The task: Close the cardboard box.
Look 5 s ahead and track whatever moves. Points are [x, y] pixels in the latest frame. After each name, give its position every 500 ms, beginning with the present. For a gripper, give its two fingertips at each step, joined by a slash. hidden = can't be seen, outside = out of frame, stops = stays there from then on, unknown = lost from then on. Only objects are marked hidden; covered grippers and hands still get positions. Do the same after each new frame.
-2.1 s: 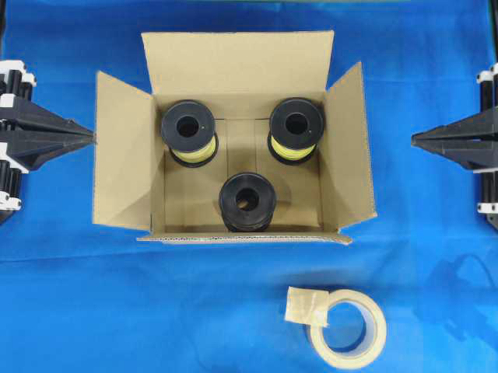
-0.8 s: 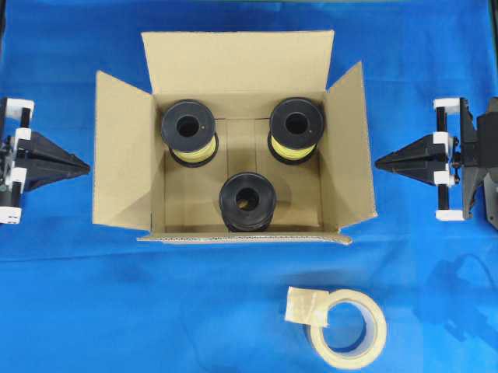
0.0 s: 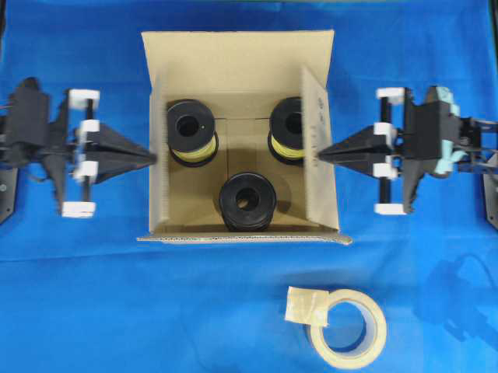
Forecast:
robot's left gripper: [156, 157]/[156, 161] [213, 135]/[214, 138] [218, 141]/[219, 144] [258, 101]/[259, 104] [270, 83]/[271, 86] [270, 87]/[271, 90] [269, 88]/[270, 91] stops
robot's right gripper: [321, 158]/[321, 152] [278, 153]/[279, 147] [274, 156]/[275, 151] [274, 156]/[275, 151] [274, 157]/[275, 151] [274, 156]/[275, 151] [291, 151]/[291, 144] [334, 257]/[331, 250] [320, 274]/[318, 267] [313, 188]/[312, 182] [306, 186]/[306, 180]

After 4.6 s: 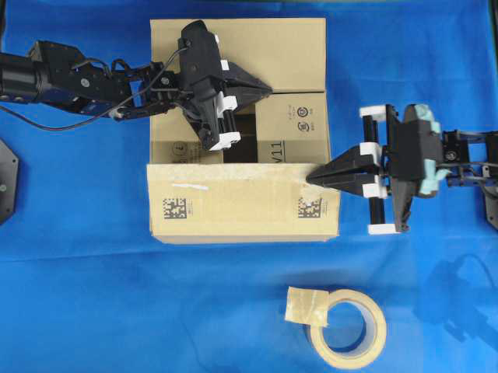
cardboard box: [241, 131] [241, 131] [241, 131] [241, 131] [241, 131] [241, 131] [241, 141] [242, 156] [243, 166] stops
robot's left gripper: [266, 91]/[267, 94] [266, 91]/[267, 94] [265, 90]/[266, 93] [259, 47]/[260, 50] outside [216, 1]/[217, 5] [216, 11]/[217, 15] [201, 77]/[202, 80] [194, 128]/[195, 131] [186, 148]/[187, 151] [186, 148]/[186, 151]
robot's right gripper: [312, 183]/[312, 176] [306, 186]/[306, 180] [305, 186]/[306, 180] [305, 185]/[305, 180] [304, 185]/[304, 179] [304, 185]/[304, 179] [304, 185]/[304, 179] [304, 185]/[304, 179] [303, 183]/[303, 177] [301, 172]/[302, 166] [304, 160]/[305, 155]

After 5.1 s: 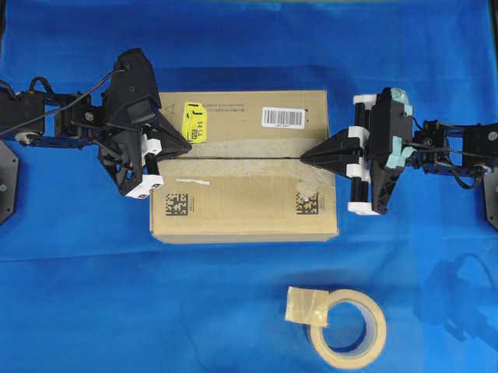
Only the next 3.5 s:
robot's left gripper: [185, 148]/[186, 151] [184, 153]/[184, 156] [176, 154]/[176, 157] [172, 147]/[172, 150] [177, 162]/[177, 165] stops

